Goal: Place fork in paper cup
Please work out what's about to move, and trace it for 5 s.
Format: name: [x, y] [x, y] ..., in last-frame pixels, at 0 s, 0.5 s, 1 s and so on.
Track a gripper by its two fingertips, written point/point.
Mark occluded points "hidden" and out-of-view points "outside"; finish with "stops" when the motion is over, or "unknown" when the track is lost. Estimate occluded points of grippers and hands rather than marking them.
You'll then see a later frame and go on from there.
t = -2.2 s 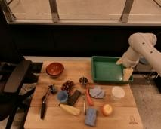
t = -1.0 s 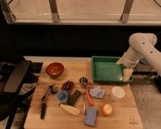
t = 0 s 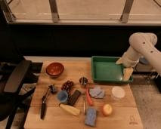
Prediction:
robot's right gripper: [124, 80]/[116, 66] [118, 81]/[107, 67] [110, 88]/[97, 74] [105, 93]/[91, 79] [103, 95]/[90, 81] [94, 101]/[83, 87] [90, 103]/[82, 87] [90, 103]/[82, 87] [87, 103]/[80, 88] stops

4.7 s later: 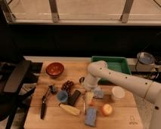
metal fork: [84, 104] [84, 104] [85, 106] [85, 108] [85, 110] [85, 102] [85, 93] [89, 83] [107, 75] [122, 71] [126, 75]
robot's right gripper: [87, 104]/[80, 89] [87, 103]/[82, 89] [87, 105]/[82, 91] [85, 102]/[83, 97] [84, 99]/[84, 98] [83, 94]/[83, 93] [83, 87]/[83, 86] [92, 76]/[91, 75] [109, 67]/[109, 65] [127, 62]/[127, 61] [132, 67]/[132, 66]

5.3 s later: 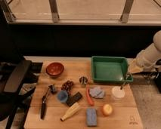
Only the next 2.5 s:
metal fork: [125, 80] [122, 84] [119, 87] [116, 90] [114, 91] [114, 92]
white paper cup: [118, 93] [118, 93] [118, 93] [116, 95] [115, 96] [114, 96]
robot's right gripper: [129, 72]/[129, 71] [125, 76]/[125, 74] [121, 80]/[121, 79] [118, 84]/[117, 83] [116, 90]/[114, 81] [117, 93]/[113, 78]

